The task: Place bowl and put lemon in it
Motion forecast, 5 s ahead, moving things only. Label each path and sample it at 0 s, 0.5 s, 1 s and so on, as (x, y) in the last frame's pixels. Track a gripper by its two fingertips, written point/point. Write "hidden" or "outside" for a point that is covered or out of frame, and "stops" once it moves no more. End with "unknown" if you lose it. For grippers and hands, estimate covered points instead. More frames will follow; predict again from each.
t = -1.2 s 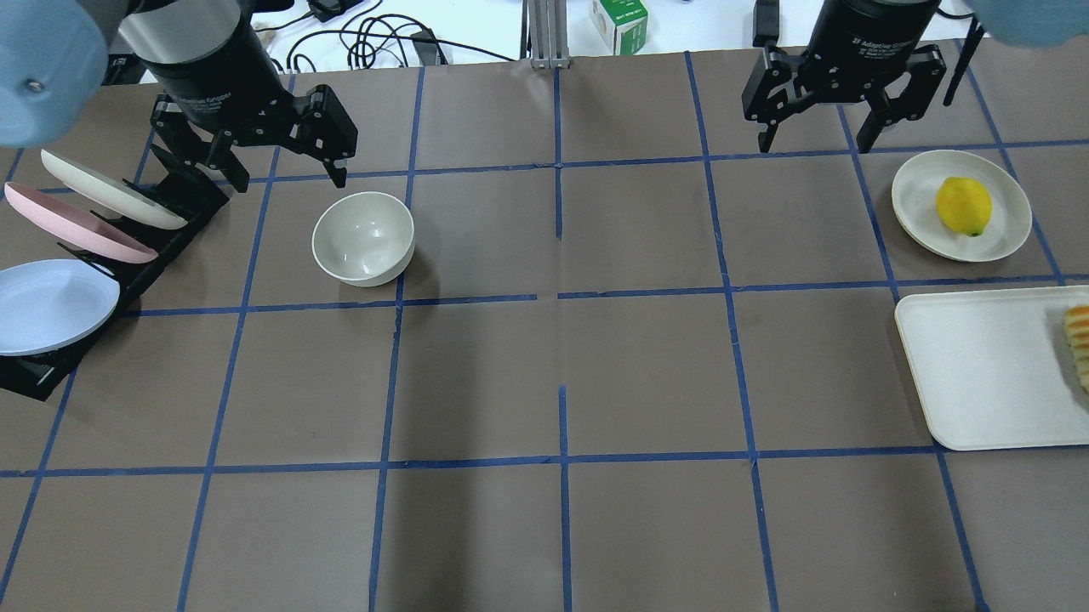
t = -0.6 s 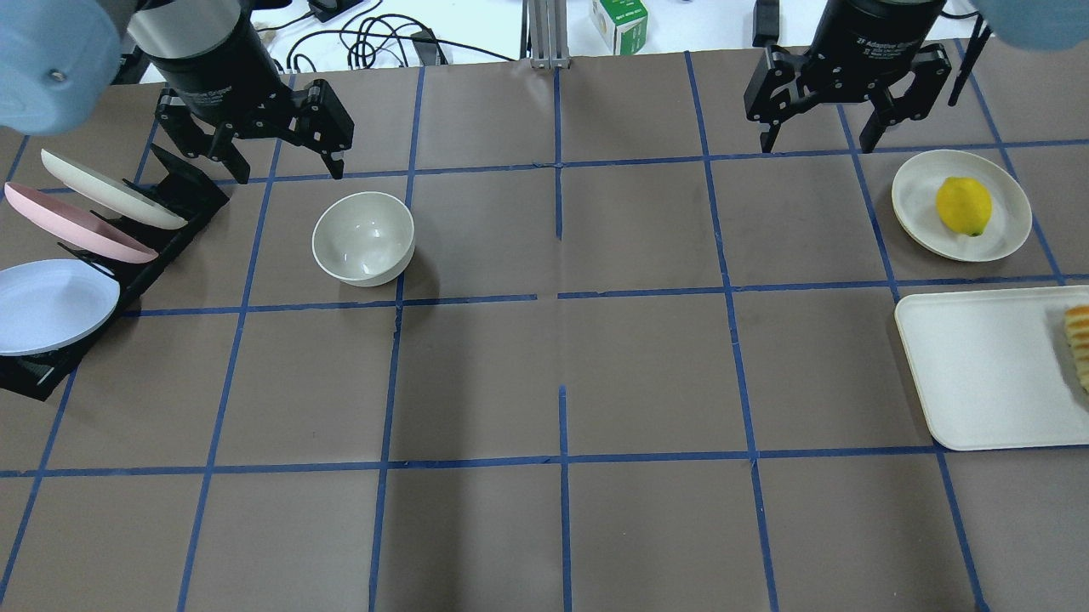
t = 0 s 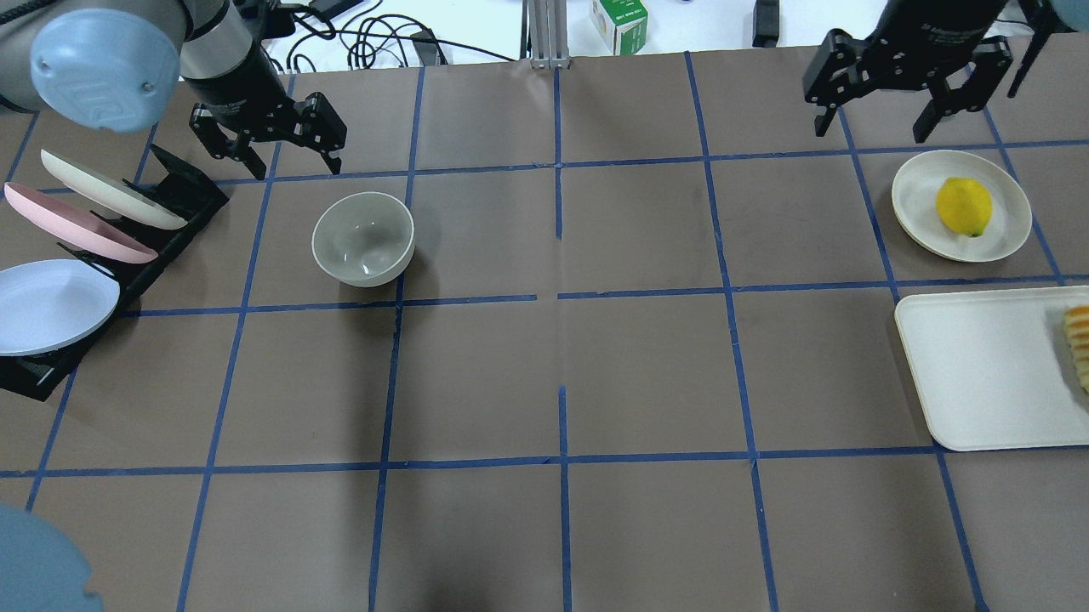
white bowl: (362, 238) (362, 238) (362, 238) (362, 238) (363, 237) (372, 230) (412, 228) (510, 244) (555, 260) (551, 273) (552, 273)
yellow lemon: (963, 206) (963, 206) (963, 206) (963, 206) (963, 206) (966, 206) (973, 207) (974, 201) (953, 180) (888, 169) (798, 178)
robot's left gripper: (267, 174)/(335, 168) (277, 200)/(335, 192) (290, 240)/(342, 230) (302, 254)/(349, 241) (323, 253)/(343, 248) (333, 248)/(333, 248) (369, 246)/(369, 246) (471, 260)/(471, 260) (512, 276)/(512, 276) (510, 289)/(510, 289) (484, 277)/(519, 267)
robot's right gripper: (820, 131)/(911, 136) (876, 129)/(960, 129) (925, 150)/(996, 147) (972, 163)/(1036, 152) (964, 178)/(1023, 166) (951, 194)/(1006, 184) (949, 204)/(989, 197) (955, 198)/(993, 192) (929, 177)/(969, 171) (862, 163)/(904, 161) (780, 163)/(826, 163)

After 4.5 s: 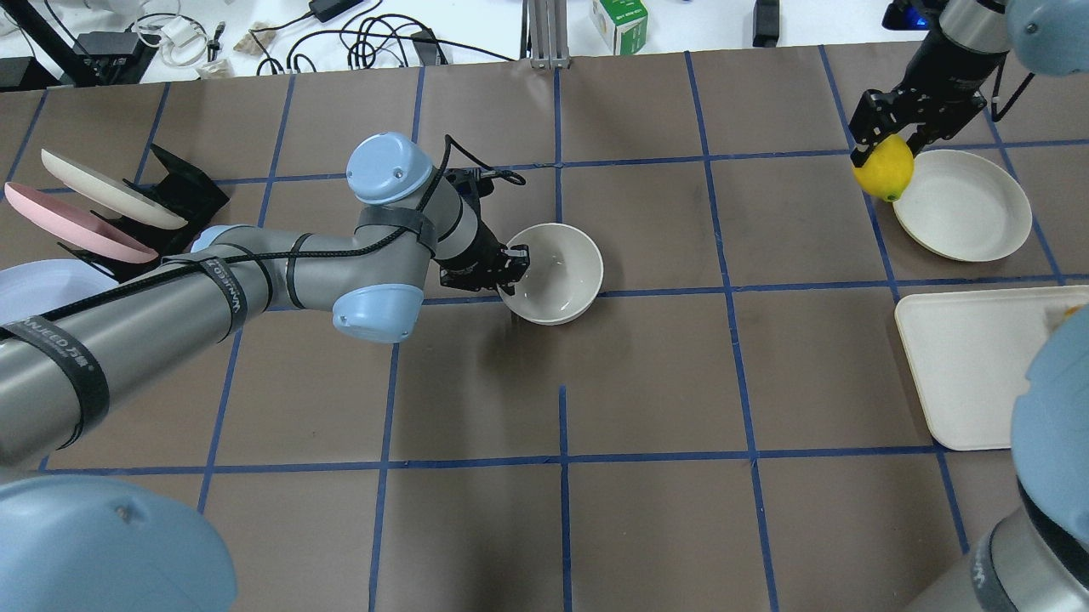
yellow lemon: (883, 168) (791, 179) (701, 191) (633, 218) (571, 246) (556, 267) (548, 278) stops
robot's left gripper: (510, 289)/(510, 289) (481, 275)/(519, 265) (372, 240)/(440, 230) (269, 232)/(349, 229) (250, 198)/(333, 193) (253, 196)/(336, 191) (249, 194)/(333, 188) (253, 200)/(336, 195) stops
robot's right gripper: (857, 162)/(900, 160) (772, 163)/(819, 164) (673, 186)/(723, 189) (597, 210)/(644, 213) (552, 239)/(595, 243) (534, 264)/(576, 269) (531, 269)/(572, 273) (525, 261)/(585, 268) (570, 217)/(636, 222) (690, 175)/(767, 185) (732, 188)/(815, 192)

